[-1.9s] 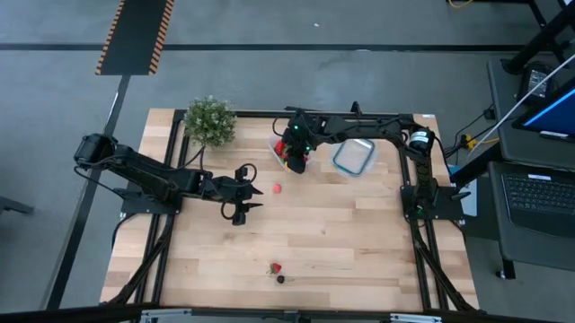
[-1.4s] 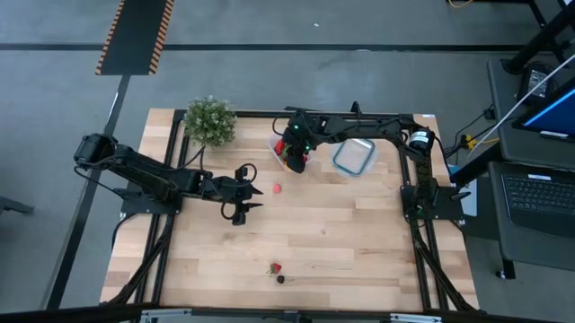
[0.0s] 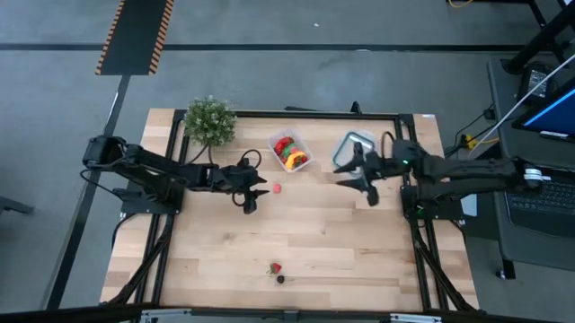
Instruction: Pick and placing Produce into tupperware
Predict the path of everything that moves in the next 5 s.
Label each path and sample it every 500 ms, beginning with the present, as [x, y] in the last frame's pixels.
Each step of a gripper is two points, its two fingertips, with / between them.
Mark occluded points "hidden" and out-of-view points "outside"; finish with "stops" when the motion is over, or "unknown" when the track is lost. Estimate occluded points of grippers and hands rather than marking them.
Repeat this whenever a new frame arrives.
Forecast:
small pink fruit: [277, 188] [277, 188] [277, 188] [278, 190] [280, 193] [282, 194] [287, 192] [287, 198] [287, 185] [287, 169] [284, 156]
robot's left gripper: [267, 183]/[269, 192] [271, 185]/[272, 194] [278, 184]/[277, 193] [281, 186]/[281, 195] [283, 191]/[282, 196] [285, 196]/[284, 200] [291, 190]/[290, 194] [289, 204]/[287, 209] [293, 183]/[292, 187] [291, 166]/[291, 170] [289, 156]/[289, 160]
robot's right gripper: [335, 182]/[333, 172] [347, 197]/[343, 187] [348, 200]/[344, 191] stops

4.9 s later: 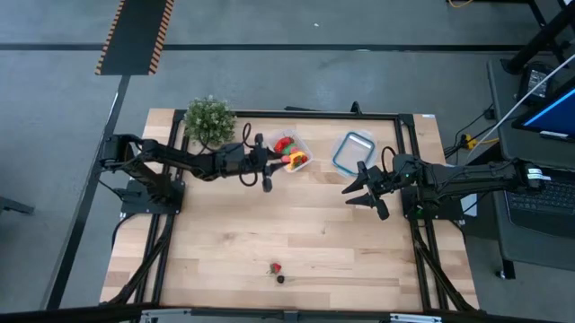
small pink fruit: [286, 159] [279, 146] hidden hidden hidden hidden hidden hidden [276, 141] stops
robot's left gripper: [289, 157]/[290, 161] [280, 146]/[282, 149] [282, 145]/[283, 149] [280, 143]/[281, 146] [275, 144]/[276, 147] [275, 141]/[277, 149] [272, 143]/[274, 153] [282, 178]/[283, 189] [263, 196]/[264, 208] [256, 213]/[255, 225] [257, 219]/[255, 231]
robot's right gripper: [346, 203]/[342, 193] [345, 201]/[342, 192] [345, 200]/[342, 191] [345, 200]/[342, 191] [345, 200]/[342, 191] [345, 200]/[342, 191] [345, 200]/[342, 191] [343, 202]/[340, 193] [332, 211]/[329, 201] [311, 237]/[307, 226] [311, 236]/[307, 225]

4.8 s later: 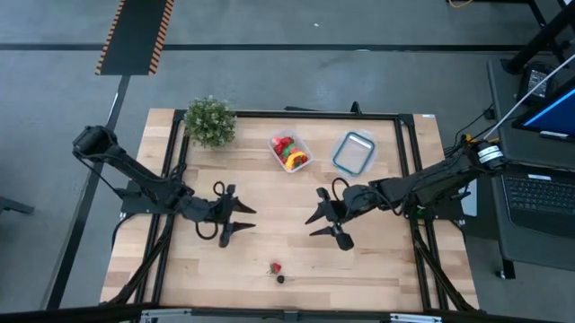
robot's left gripper: [256, 213]/[256, 225] [258, 234]/[256, 246] [265, 248]/[264, 259] [265, 255]/[265, 265] [265, 263]/[265, 273] [267, 270]/[267, 281] [270, 263]/[270, 273] [270, 266]/[270, 276] [271, 264]/[271, 275] stops

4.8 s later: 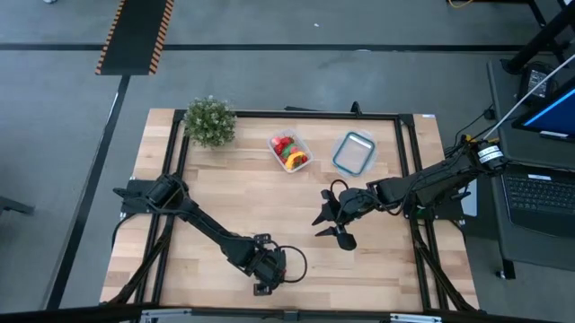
red strawberry: hidden hidden hidden [277, 255] [276, 247] [281, 237] [288, 223] [293, 215] stops
robot's left gripper: [272, 266]/[272, 271] [273, 267]/[273, 271] [273, 270]/[273, 270] [271, 261]/[271, 261] [268, 243]/[268, 243] [273, 238]/[273, 238] [281, 224]/[281, 224] [288, 215]/[288, 215] stops
robot's right gripper: [316, 236]/[313, 226] [317, 236]/[314, 226] [317, 236]/[314, 226] [317, 236]/[314, 226] [319, 240]/[315, 230] [315, 242]/[311, 232] [306, 228]/[304, 214] [300, 222]/[298, 206] [293, 223]/[291, 207] [293, 218]/[291, 208] [294, 218]/[293, 209]

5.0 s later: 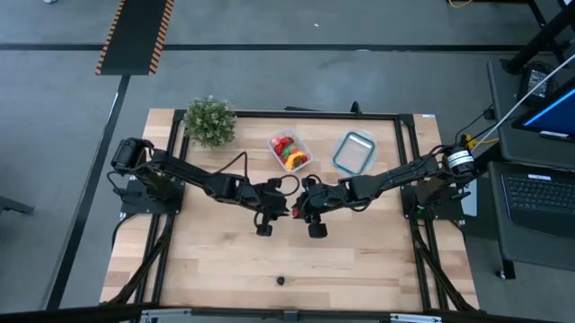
red strawberry: [296, 213] [299, 213] [309, 208] [317, 203] [321, 193] [324, 183] [325, 173] [314, 163] [304, 153] hidden hidden
robot's left gripper: [289, 212]/[289, 215] [282, 207]/[280, 215] [275, 208]/[274, 215] [266, 211]/[265, 216] stops
robot's right gripper: [294, 218]/[293, 209] [297, 218]/[295, 210] [304, 214]/[303, 205] [313, 209]/[312, 200] [318, 206]/[317, 197] [318, 184]/[321, 176] [320, 177]/[323, 170] [311, 175]/[313, 168] [300, 159]/[302, 151] stops

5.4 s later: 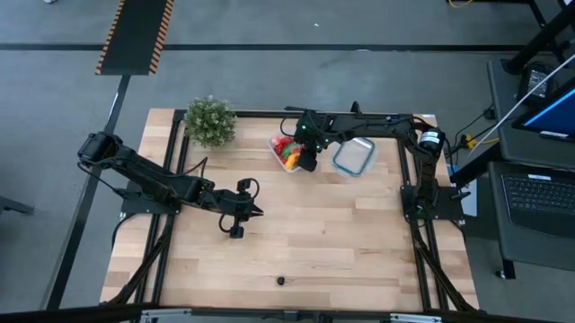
robot's left gripper: [263, 213]/[263, 214] [263, 212]/[263, 215] [263, 213]/[263, 214] [263, 213]/[263, 214] [264, 211]/[263, 214] [264, 212]/[263, 213] [264, 212]/[264, 213] [268, 212]/[268, 214] [266, 223]/[266, 224] [272, 230]/[271, 231] [273, 232]/[271, 243]
robot's right gripper: [301, 157]/[303, 151] [301, 157]/[303, 151] [297, 157]/[301, 147] [299, 157]/[302, 149] [296, 152]/[299, 145] [294, 155]/[296, 146] [308, 171]/[309, 162] [335, 193]/[333, 183] [341, 210]/[337, 200] [343, 222]/[338, 212] [344, 224]/[339, 214]

